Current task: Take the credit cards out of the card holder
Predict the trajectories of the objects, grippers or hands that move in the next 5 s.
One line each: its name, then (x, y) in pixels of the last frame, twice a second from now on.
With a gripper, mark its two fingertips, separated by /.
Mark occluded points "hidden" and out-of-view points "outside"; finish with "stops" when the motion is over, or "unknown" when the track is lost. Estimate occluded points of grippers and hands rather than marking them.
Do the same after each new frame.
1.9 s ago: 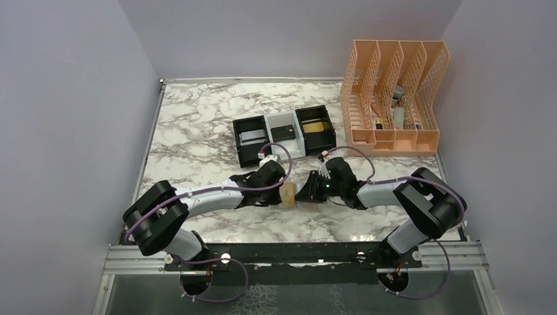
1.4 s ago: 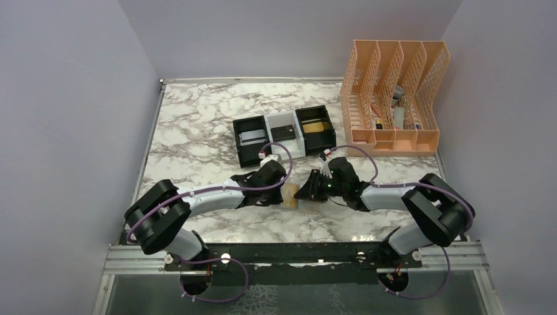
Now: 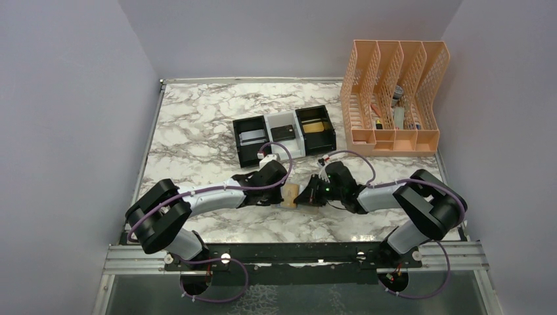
gold credit card: (291, 196) (294, 197) (297, 197) (298, 197) (298, 197) (299, 197) (299, 197) (298, 197) (299, 196) (303, 194) (309, 184)
robot's left gripper: (281, 199)/(281, 199) (282, 199)/(282, 199) (274, 199)/(283, 199) (289, 188)/(297, 189) (289, 195)/(291, 195) (289, 195)/(290, 195) (289, 196)/(291, 196) (290, 197)/(291, 197) (290, 197)/(291, 197) (289, 197)/(290, 197) (279, 194)/(289, 195)
robot's right gripper: (295, 201)/(296, 201) (301, 202)/(301, 202) (304, 202)/(304, 202) (302, 201)/(303, 202) (302, 200)/(304, 200) (301, 196)/(302, 196) (303, 195)/(305, 196) (299, 195)/(301, 196) (297, 196)/(298, 196) (304, 193)/(304, 193) (309, 186)/(310, 186)

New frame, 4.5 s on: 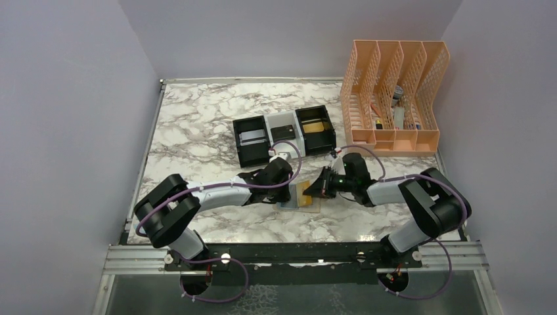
gold credit card: (304, 194) (309, 183) (316, 163) (321, 135) (311, 127) (309, 128) hidden hidden hidden hidden (313, 127)
robot's left gripper: (289, 197)/(290, 197) (277, 193)/(289, 194) (240, 162)/(265, 162) (211, 163)/(237, 161) (203, 166)/(229, 165) stops
robot's right gripper: (304, 192)/(305, 192) (310, 185)/(310, 185) (318, 164)/(318, 164) (325, 134)/(325, 133) (320, 116)/(320, 115) (314, 118)/(314, 117) (314, 122)/(314, 121) (311, 123)/(312, 119) (313, 129)/(314, 121) (313, 128)/(314, 120) (313, 104)/(325, 97)

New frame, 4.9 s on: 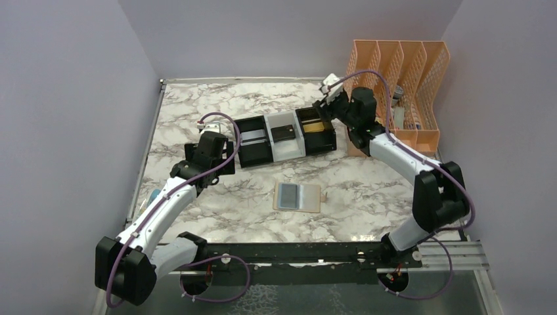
robot's right gripper: (313, 104)/(325, 93) (311, 142)/(315, 142) (283, 188)/(296, 185) (279, 193)/(294, 189) (279, 193)/(295, 190) (275, 193)/(291, 190) stops

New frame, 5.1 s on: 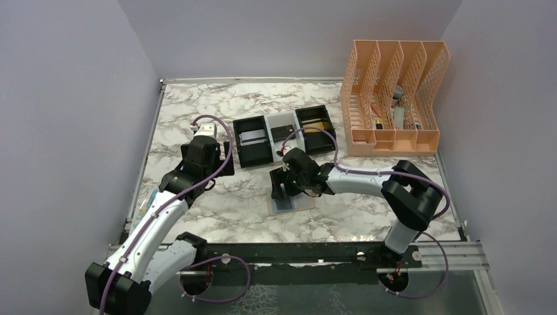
dark grey credit card: (282, 199) (282, 199) (282, 199) (283, 199) (283, 199) (284, 198) (284, 198) (285, 198) (288, 198) (295, 197) (296, 196)
robot's left gripper: (201, 164)/(229, 162) (201, 164)/(229, 162) (201, 164)/(229, 162) (205, 164)/(232, 163) (246, 190)/(261, 188) (272, 202)/(280, 201) (276, 202)/(282, 202) (283, 201)/(287, 200) (286, 197)/(297, 197) (299, 196)/(311, 196) (289, 195)/(303, 196)
robot's right gripper: (272, 197)/(288, 190) (273, 195)/(289, 189) (274, 195)/(288, 189) (275, 194)/(287, 190) (276, 193)/(287, 190) (276, 193)/(287, 190) (276, 193)/(287, 190) (275, 192)/(289, 188) (293, 178)/(310, 175) (314, 177)/(333, 176) (307, 187)/(317, 185)

